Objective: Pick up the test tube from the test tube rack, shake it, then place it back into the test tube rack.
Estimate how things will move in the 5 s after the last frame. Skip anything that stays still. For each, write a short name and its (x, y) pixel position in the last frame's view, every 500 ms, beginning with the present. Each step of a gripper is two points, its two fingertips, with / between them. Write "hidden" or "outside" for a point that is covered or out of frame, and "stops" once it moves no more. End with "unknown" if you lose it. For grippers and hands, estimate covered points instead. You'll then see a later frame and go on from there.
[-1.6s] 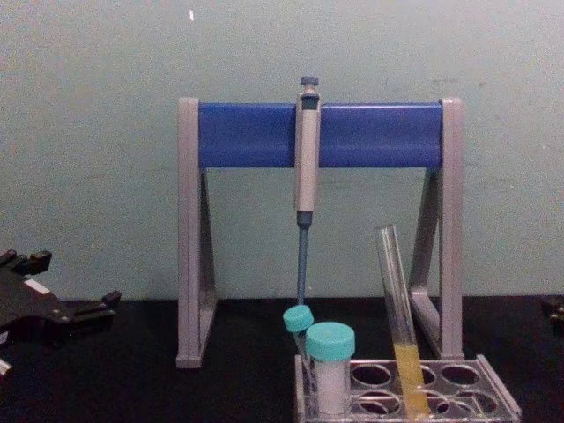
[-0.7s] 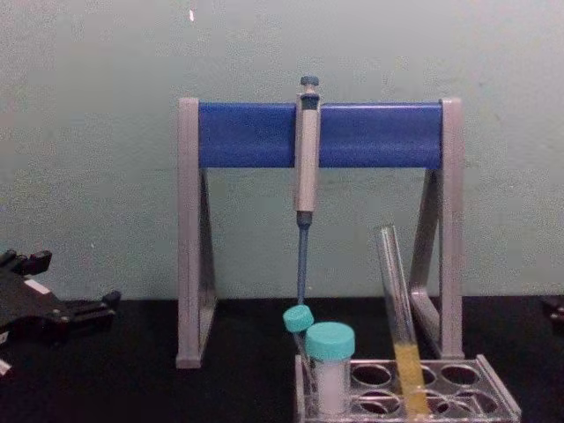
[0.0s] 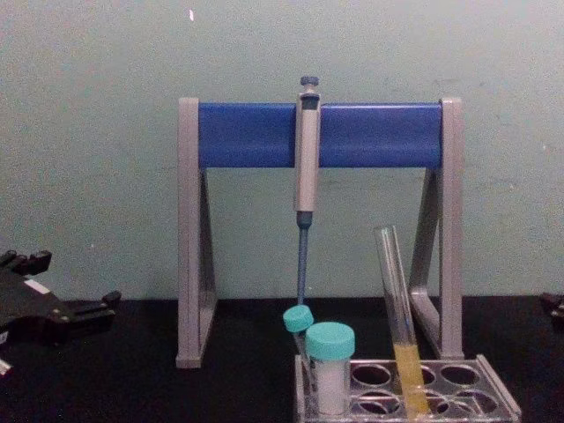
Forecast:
glass test tube with yellow liquid: (403, 328) (403, 328) (403, 328) (403, 328) (403, 328) (403, 328) (403, 328) (403, 328) (403, 328) (405, 327) (408, 316)
robot's right gripper: (549, 299)/outside (524, 269)/outside (440, 235)/(499, 197) (386, 239)/(441, 205) (362, 268)/(414, 236) (361, 283)/(413, 253) (363, 292)/(414, 263) (364, 291)/(415, 262) (368, 287)/(408, 265) (383, 280)/(398, 272) (385, 279)/(397, 273)

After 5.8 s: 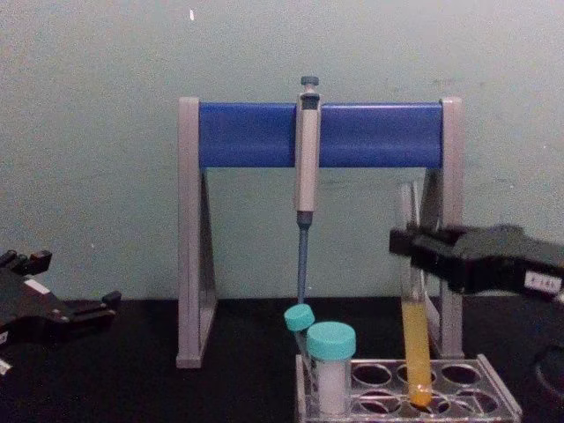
glass test tube with yellow liquid: (414, 293) (438, 201) (438, 211) (437, 221) (437, 232) (462, 222) (486, 211) (439, 213) (509, 236) (472, 223) (434, 210)
robot's right gripper: (396, 237)/(409, 231) (433, 146)/(446, 141) (447, 143)/(461, 138) (423, 147)/(437, 142) (429, 173)/(439, 166) (499, 178)/(511, 170) (476, 159)/(490, 153) (433, 155)/(444, 151) (495, 174)/(504, 168) (502, 155)/(516, 150) (427, 153)/(439, 148)

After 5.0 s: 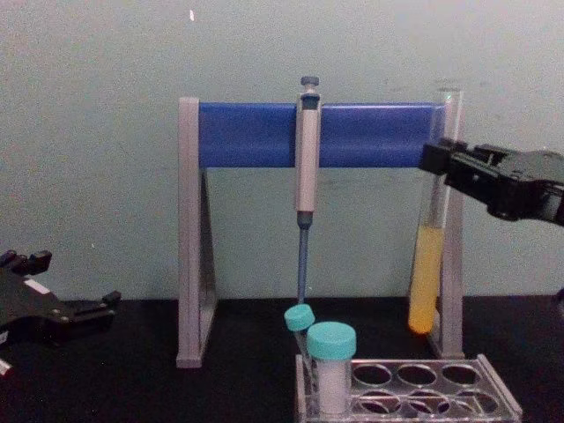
glass test tube with yellow liquid: (434, 210) (470, 238) (523, 210) (465, 182) (462, 195) (460, 209) (446, 224) (422, 247) (417, 266) (414, 285) (411, 300)
robot's right gripper: (427, 153)/(439, 148) (454, 173)/(462, 166) (510, 152)/(522, 145) (459, 129)/(473, 124) (417, 139)/(427, 135) (478, 158)/(487, 150) (436, 168)/(447, 161) (411, 194)/(421, 186) (405, 211)/(415, 204) (401, 232)/(411, 225) (395, 248)/(405, 241)

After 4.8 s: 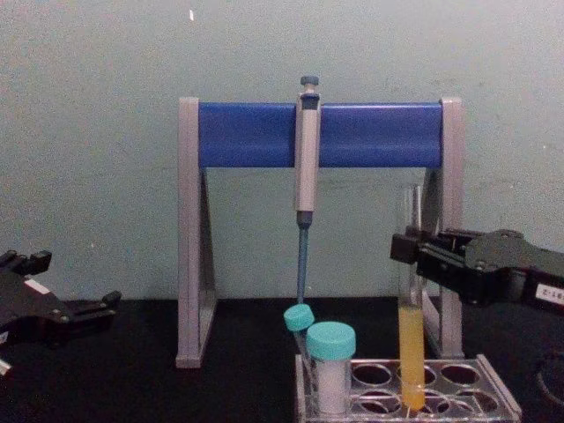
glass test tube with yellow liquid: (412, 296) (410, 307) (409, 317) (410, 324) (410, 327) (410, 327) (408, 327) stops
robot's right gripper: (397, 242)/(407, 235) (393, 256)/(403, 249) (393, 267)/(403, 260) (393, 278)/(403, 271) (393, 281)/(403, 273) (393, 280)/(403, 273) (388, 282)/(405, 269) (376, 292)/(417, 261) (409, 208)/(460, 181) (523, 265)/outside (532, 313)/outside

